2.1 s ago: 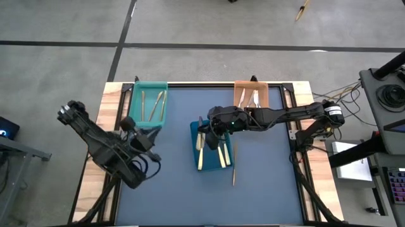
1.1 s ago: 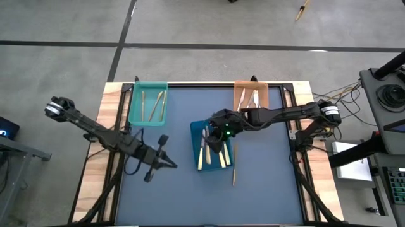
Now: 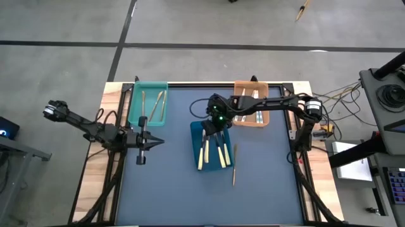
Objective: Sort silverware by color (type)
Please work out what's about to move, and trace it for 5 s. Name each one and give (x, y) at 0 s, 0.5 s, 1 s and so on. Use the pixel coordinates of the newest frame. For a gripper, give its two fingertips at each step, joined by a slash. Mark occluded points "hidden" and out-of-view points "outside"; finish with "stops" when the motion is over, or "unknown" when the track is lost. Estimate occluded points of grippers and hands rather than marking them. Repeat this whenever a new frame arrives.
robot's left gripper: (164, 142)/(164, 142) (164, 141)/(164, 141) (164, 141)/(164, 141) (164, 141)/(164, 141) (164, 134)/(164, 134) stops
robot's right gripper: (206, 135)/(206, 135) (208, 134)/(208, 134) (208, 133)/(208, 133) (207, 133)/(209, 131) (209, 136)/(210, 135) (234, 149)/(236, 147) (245, 165)/(248, 163) (238, 173)/(243, 170) (234, 178)/(239, 175) (232, 174)/(238, 171) (243, 172)/(248, 170)

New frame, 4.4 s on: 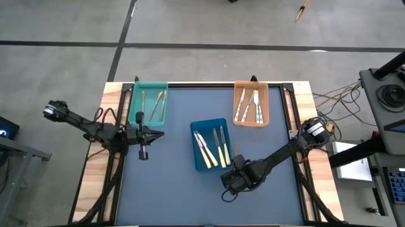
gold knife: (234, 165) (238, 165) (241, 165) (242, 164) (247, 154) (239, 117) (225, 127) (211, 140) (200, 144) (195, 144) (192, 143)
robot's left gripper: (164, 134)/(164, 134) (164, 134)/(164, 134) (164, 134)/(164, 134) (164, 134)/(164, 134) (164, 134)/(164, 134) (164, 133)/(164, 133) (176, 139)/(176, 139) (192, 145)/(193, 145) (196, 140)/(197, 148) (197, 139)/(199, 149) (195, 141)/(196, 142)
robot's right gripper: (232, 175)/(238, 172) (238, 174)/(243, 172) (247, 171)/(252, 168) (249, 171)/(250, 171) (255, 165)/(255, 165) (246, 134)/(246, 134) (228, 136)/(228, 136) (211, 144)/(211, 144) (204, 149)/(204, 148) (193, 146)/(193, 145) (189, 142)/(189, 142)

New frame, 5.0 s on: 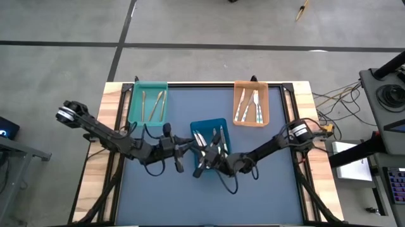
gold knife: (192, 143) (181, 135) (170, 127) (160, 119) (155, 110) (151, 100) (149, 98) (148, 100) stops
robot's left gripper: (195, 141)/(196, 142) (193, 141)/(193, 141) (184, 133)/(184, 133) (166, 115)/(166, 115) (154, 95)/(154, 95) (150, 92)/(150, 92) (150, 97)/(150, 97) (149, 97)/(150, 97) (147, 95)/(148, 96) (152, 93)/(155, 96) (162, 117)/(163, 121)
robot's right gripper: (189, 142)/(189, 142) (187, 144)/(190, 141) (186, 145)/(190, 139) (191, 141)/(194, 135) (198, 129)/(201, 124) (198, 125)/(202, 120) (199, 126)/(202, 121) (199, 126)/(202, 121) (199, 126)/(202, 121) (199, 128)/(202, 123) (209, 126)/(212, 120)

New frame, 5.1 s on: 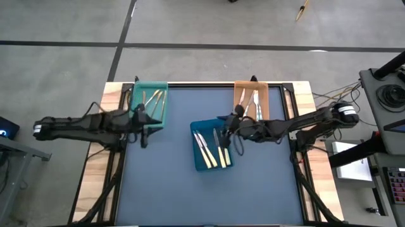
robot's left gripper: (162, 122)/(163, 127) (157, 119)/(158, 122) (150, 101)/(150, 101) (150, 97)/(150, 97) (146, 102)/(146, 102) stops
robot's right gripper: (213, 123)/(215, 118) (228, 119)/(230, 114) (227, 113)/(228, 111) (227, 107)/(227, 107) (228, 107)/(228, 107) (228, 108)/(228, 108) (228, 108)/(228, 108) (228, 109)/(228, 108) stops

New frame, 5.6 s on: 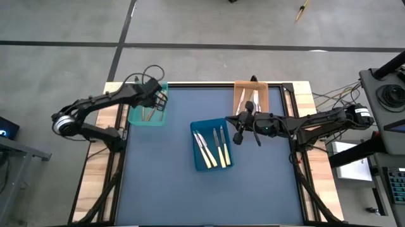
robot's left gripper: (152, 102)/(152, 102) (169, 135)/(169, 135) (163, 130)/(163, 130) (158, 130)/(158, 130) (159, 134)/(159, 134) stops
robot's right gripper: (225, 117)/(225, 117) (227, 121)/(227, 121) (233, 116)/(233, 116) (246, 115)/(246, 115) (251, 118)/(251, 118) (252, 116)/(252, 116) (252, 116)/(252, 116) (252, 118)/(252, 118) (255, 124)/(255, 124) (254, 133)/(254, 133) (253, 133)/(253, 133)

